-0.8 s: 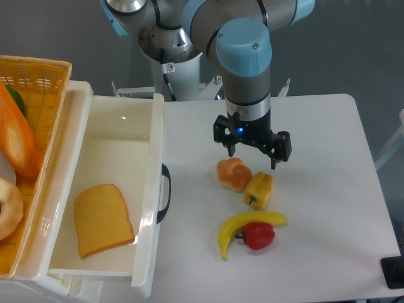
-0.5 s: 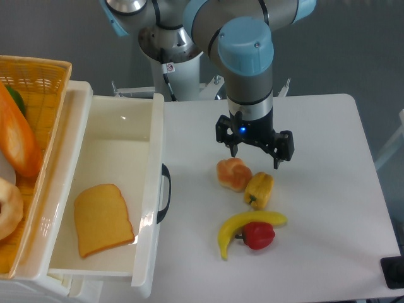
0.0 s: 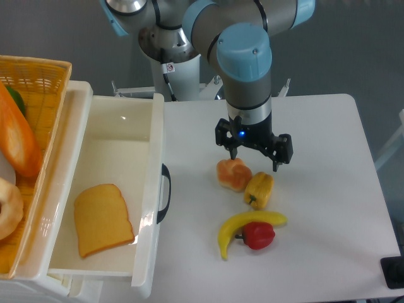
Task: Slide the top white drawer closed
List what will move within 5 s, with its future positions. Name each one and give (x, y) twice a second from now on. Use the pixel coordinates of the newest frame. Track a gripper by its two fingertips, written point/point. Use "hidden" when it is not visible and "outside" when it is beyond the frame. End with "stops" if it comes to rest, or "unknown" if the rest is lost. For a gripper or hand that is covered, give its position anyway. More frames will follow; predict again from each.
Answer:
white drawer with black handle: (111, 192) (111, 192) (111, 192) (111, 192) (111, 192) (111, 192) (111, 192) (107, 192) (98, 192) (91, 192) (83, 191)
slice of toast: (102, 220) (102, 220) (102, 220) (102, 220) (102, 220) (102, 220) (102, 220) (97, 220) (87, 219) hidden hidden
gripper: (274, 167)/(235, 156) (270, 173)/(232, 163) (261, 181)/(223, 176) (236, 197)/(200, 191) (219, 206)/(184, 200) (219, 207)/(183, 201) (215, 208)/(180, 202) (211, 207)/(176, 201) (201, 209)/(165, 201) (187, 211)/(151, 201) (170, 213)/(134, 201)

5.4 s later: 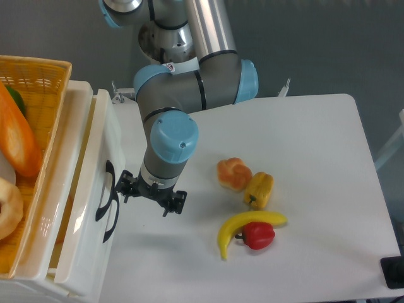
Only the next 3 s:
gripper: (163, 212)/(127, 200) (160, 212)/(125, 199) (158, 212)/(123, 199) (158, 213)/(123, 200) (170, 214)/(134, 201) (225, 209)/(189, 196) (282, 181)/(245, 164)

